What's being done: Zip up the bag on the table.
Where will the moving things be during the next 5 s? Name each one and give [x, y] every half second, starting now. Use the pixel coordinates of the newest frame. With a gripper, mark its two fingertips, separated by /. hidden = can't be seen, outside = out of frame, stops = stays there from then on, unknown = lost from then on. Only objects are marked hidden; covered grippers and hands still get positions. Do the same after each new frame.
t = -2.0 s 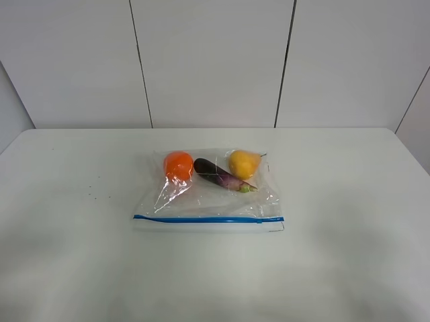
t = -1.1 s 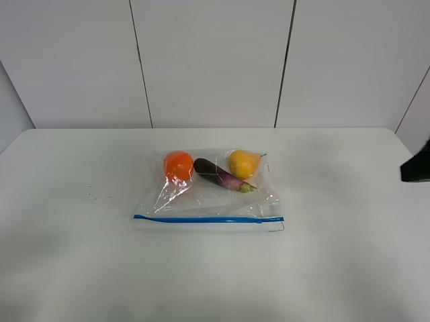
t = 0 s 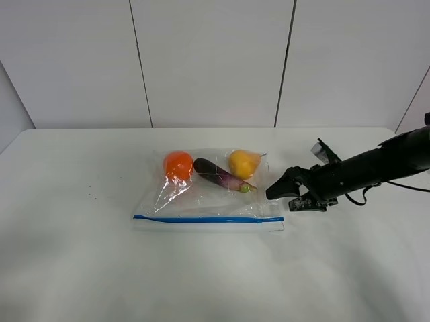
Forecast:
clear zip bag of produce with blue zipper: [210, 187] [210, 187] [210, 187] [210, 187] [210, 187] [210, 188] [203, 178] [201, 167] stops
right gripper: [267, 195]/[290, 207] [260, 195]/[278, 208] [260, 202]/[271, 211] [261, 203]/[271, 211] [263, 205]/[269, 211] [264, 207]/[267, 210] [257, 193]/[259, 197] [254, 181]/[255, 186] stops

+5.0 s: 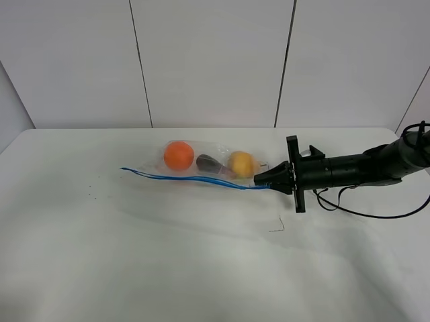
left gripper: outside [79, 126]/[51, 153] [174, 149]/[153, 182] [238, 168]/[223, 203] [259, 175]/[248, 208] [258, 184]/[250, 209] [256, 190]/[252, 206] [253, 193]/[251, 201] [253, 195]/[251, 199] [241, 178]/[240, 184] [222, 167]/[221, 172]

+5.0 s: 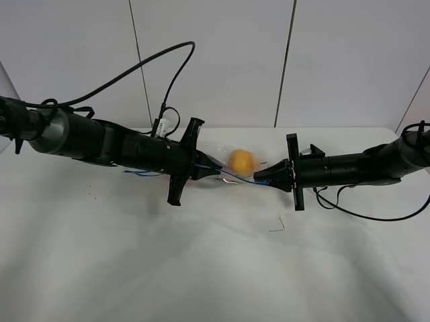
left gripper: [222, 167]/[221, 172] [190, 161]/[189, 166] [146, 156]/[146, 161] [134, 155]/[131, 165] [124, 144]/[114, 170] [97, 131]/[71, 146] [89, 145]/[54, 145] [93, 139]/[59, 141] [53, 171]/[10, 176] outside outside

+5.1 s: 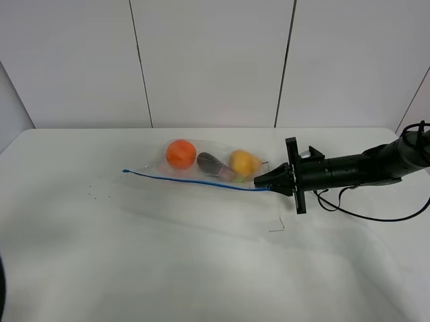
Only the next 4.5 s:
clear zip bag of produce with blue zipper: [202, 166] [202, 166] [202, 172] [203, 179] [204, 185] stops
right gripper: [254, 180]/[255, 184] [254, 180]/[255, 184] [252, 173]/[259, 195] [276, 159]/[301, 184] [328, 153]/[372, 157] [352, 195]/[401, 197] [388, 258]/[429, 260] [404, 276]/[429, 280] outside outside

